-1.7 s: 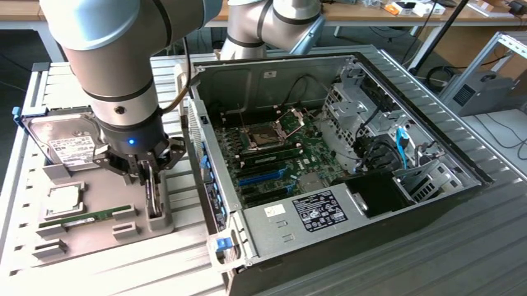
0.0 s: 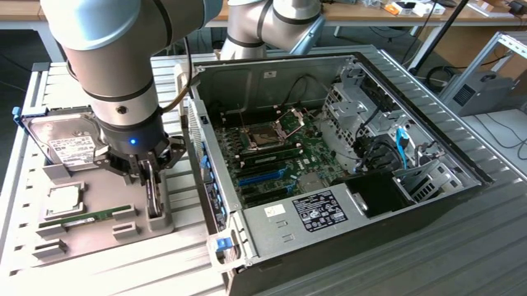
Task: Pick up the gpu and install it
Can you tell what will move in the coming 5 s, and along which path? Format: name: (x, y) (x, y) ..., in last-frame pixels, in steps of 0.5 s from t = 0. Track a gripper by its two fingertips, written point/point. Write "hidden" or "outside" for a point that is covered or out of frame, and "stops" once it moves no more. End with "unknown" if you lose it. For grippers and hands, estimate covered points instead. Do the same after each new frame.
graphics card: (151, 184) (151, 183) (150, 180) (149, 176) (148, 170) (146, 165) (144, 159) (143, 154) (141, 147) (138, 140) (137, 136)
black two-finger gripper: (142, 184)/(158, 182) (142, 183)/(158, 181) (142, 180)/(157, 177) (141, 175)/(156, 173) (139, 169)/(155, 167) (137, 163)/(154, 161) (135, 157)/(153, 155) (133, 151)/(151, 149) (131, 145)/(150, 142) (128, 137)/(148, 135) (127, 133)/(147, 130)

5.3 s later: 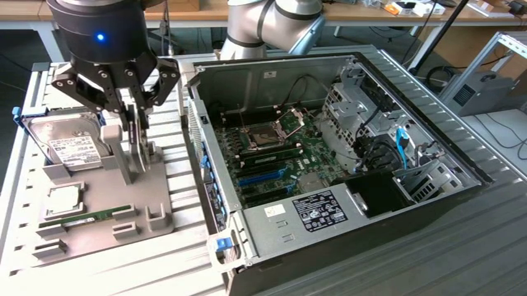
graphics card: (137, 134) (136, 132) (135, 129) (135, 127) (135, 127) (135, 127) (135, 125) (133, 118) (131, 112) (129, 106) (128, 103)
black two-finger gripper: (126, 130)/(147, 127) (125, 128)/(146, 126) (125, 126)/(145, 124) (124, 124)/(145, 122) (124, 124)/(145, 122) (125, 124)/(145, 121) (125, 122)/(145, 119) (122, 114)/(143, 112) (119, 107)/(142, 105) (118, 101)/(141, 99) (117, 99)/(140, 96)

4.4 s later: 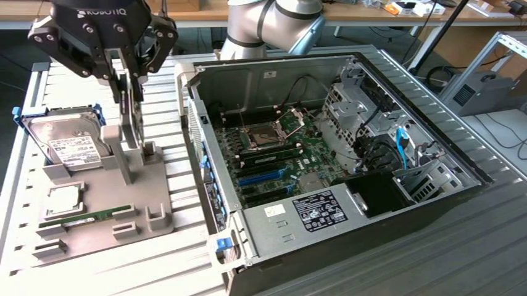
graphics card: (129, 107) (129, 104) (128, 101) (127, 99) (128, 98) (134, 97) (143, 95) (154, 94) (165, 92) (178, 91) (196, 89)
black two-finger gripper: (118, 102)/(141, 99) (117, 99)/(140, 97) (116, 96)/(139, 94) (115, 94)/(139, 92) (116, 94)/(140, 92) (122, 92)/(145, 91) (132, 91)/(155, 89) (143, 90)/(165, 88) (154, 89)/(175, 87) (167, 88)/(188, 85) (185, 86)/(205, 84)

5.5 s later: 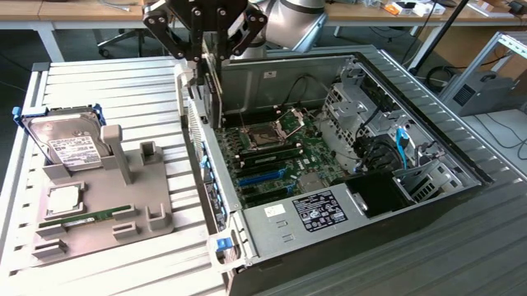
graphics card: (211, 87) (225, 85) (239, 83) (253, 81) (268, 80) (278, 79) (287, 78) (297, 76) (307, 75) (317, 73) (324, 72)
black two-finger gripper: (201, 84)/(220, 82) (215, 83)/(234, 80) (229, 81)/(248, 79) (244, 80)/(261, 77) (259, 78)/(276, 76) (270, 77)/(287, 75) (280, 77)/(295, 74) (290, 76)/(305, 72) (301, 75)/(314, 71) (312, 74)/(324, 70) (320, 73)/(332, 69)

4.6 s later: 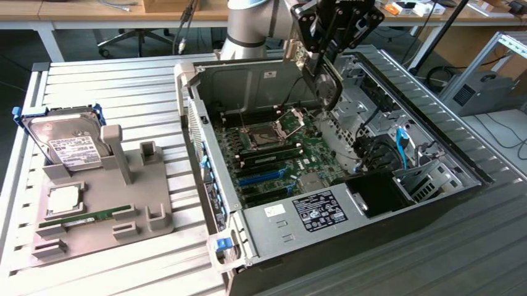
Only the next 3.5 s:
graphics card: (319, 73) (326, 72) (333, 71) (339, 71) (346, 70) (349, 69) (352, 69) (355, 68)
black two-finger gripper: (314, 74)/(326, 70) (321, 73)/(333, 69) (328, 73)/(340, 68) (336, 72)/(347, 67) (342, 71)/(353, 66) (346, 71)/(356, 66) (349, 70)/(359, 65) (352, 70)/(362, 65)

